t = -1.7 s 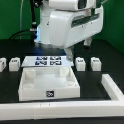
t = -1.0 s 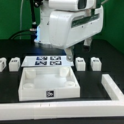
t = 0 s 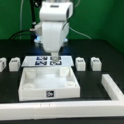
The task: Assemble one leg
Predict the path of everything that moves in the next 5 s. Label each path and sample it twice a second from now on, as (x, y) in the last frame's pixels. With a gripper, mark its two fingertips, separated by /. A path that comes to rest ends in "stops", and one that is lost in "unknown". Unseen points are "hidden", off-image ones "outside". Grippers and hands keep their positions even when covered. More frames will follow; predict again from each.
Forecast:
white square tabletop: (49, 83) (49, 83) (48, 83) (46, 83) (52, 84) (68, 87) (81, 90) stops
robot gripper: (55, 62)/(59, 54) (48, 72)/(50, 62) (44, 76)/(44, 69) (44, 73)/(44, 71) (49, 74)/(49, 72) (62, 78)/(62, 75) (72, 80)/(72, 78) (72, 83)/(72, 77) (74, 84)/(74, 73) (79, 74)/(86, 64) (84, 63)/(98, 55)

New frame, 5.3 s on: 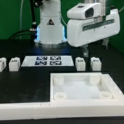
white table leg with tags: (96, 64) (96, 64) (96, 64) (96, 64) (96, 64) (96, 64) (99, 64) (99, 64) (96, 57) (97, 48) (104, 41)
robot gripper: (86, 57)/(105, 49) (87, 58)/(109, 54) (87, 60)/(112, 57) (86, 60)/(110, 58) (87, 61)/(111, 59) (88, 64)/(112, 63) (93, 66)/(105, 65) (94, 66)/(105, 65) (90, 59)/(102, 57) (91, 48)/(105, 44) (97, 38)/(112, 33)

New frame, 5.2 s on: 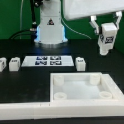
white table leg with tags: (107, 38) (110, 41) (114, 51) (109, 76) (108, 77) (107, 80) (106, 82) stops
robot gripper: (99, 34)/(115, 28) (100, 35)/(119, 29) (105, 45)/(122, 39) (101, 71)/(119, 65) (100, 72)/(117, 66) (98, 74)/(116, 69) (95, 77)/(115, 72) (90, 78)/(120, 72) (91, 78)/(122, 71) (95, 78)/(123, 69) (92, 77)/(119, 67)

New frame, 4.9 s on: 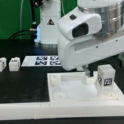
robot gripper: (91, 77)/(119, 67) (95, 77)/(119, 70) (97, 74)/(114, 75) (101, 72)/(114, 79) (102, 72)/(117, 81) (93, 74)/(120, 82) (88, 80)/(119, 79) (92, 80)/(115, 81) (95, 79)/(111, 83) (97, 77)/(110, 86) (95, 77)/(116, 84)

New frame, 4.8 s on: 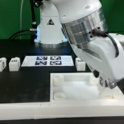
white table leg with tags: (107, 83) (107, 83) (107, 83) (106, 83) (106, 83) (107, 83) (108, 84) (107, 84) (107, 84) (109, 84) (110, 83)
robot gripper: (96, 77)/(111, 88) (93, 77)/(123, 78) (95, 81)/(121, 78) (96, 81)/(116, 80) (98, 77)/(110, 83) (98, 76)/(114, 83) (94, 78)/(123, 81) (96, 82)/(121, 80) (98, 84)/(118, 80) (101, 80)/(115, 83) (105, 76)/(112, 85)

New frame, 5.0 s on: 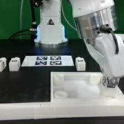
white table leg with tags: (110, 83) (108, 84) (107, 84) (107, 84) (106, 84) (107, 85) (107, 85) (107, 85) (106, 85) (106, 85) (107, 84)
robot gripper: (105, 76)/(112, 85) (98, 79)/(121, 84) (93, 83)/(123, 80) (96, 83)/(118, 80) (98, 80)/(113, 84) (101, 78)/(111, 87) (101, 76)/(116, 90) (99, 79)/(118, 88) (98, 82)/(116, 86) (97, 84)/(114, 85) (100, 80)/(112, 88)

